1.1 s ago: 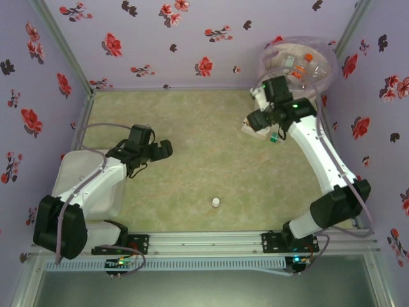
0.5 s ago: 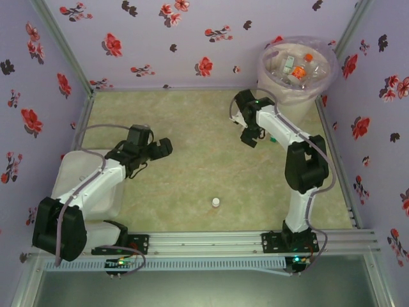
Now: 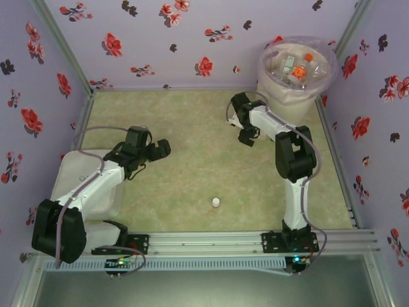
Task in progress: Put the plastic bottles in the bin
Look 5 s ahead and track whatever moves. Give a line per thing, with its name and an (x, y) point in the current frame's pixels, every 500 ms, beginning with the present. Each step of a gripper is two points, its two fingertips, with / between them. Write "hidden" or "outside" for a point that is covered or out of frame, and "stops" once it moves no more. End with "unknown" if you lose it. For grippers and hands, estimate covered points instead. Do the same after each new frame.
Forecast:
white-labelled bottle with green cap: (259, 130) (259, 130) (264, 94) (269, 58) (282, 53) (290, 57) (285, 58) stops
robot's left gripper: (144, 153)/(165, 146) (144, 154)/(165, 147) (144, 154)/(165, 147) (144, 148)/(165, 141) (144, 144)/(165, 136) (143, 145)/(164, 137) (143, 146)/(164, 139) (143, 150)/(164, 142) (139, 140)/(161, 134) (105, 149)/(130, 142) (100, 161)/(123, 153)
robot's right gripper: (251, 141)/(261, 122) (249, 139)/(257, 125) (247, 131)/(255, 120) (253, 69)/(268, 61) (284, 42)/(299, 41) (283, 55)/(307, 59) (294, 42)/(318, 47) (284, 55)/(294, 57) (285, 56)/(310, 60) (268, 124)/(293, 124) (268, 148)/(291, 150)

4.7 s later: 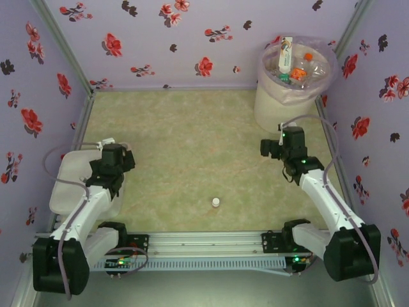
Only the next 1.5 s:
robot's left gripper: (100, 161)/(124, 154) (101, 154)/(123, 148) (103, 143)/(125, 137) (105, 142)/(127, 137)

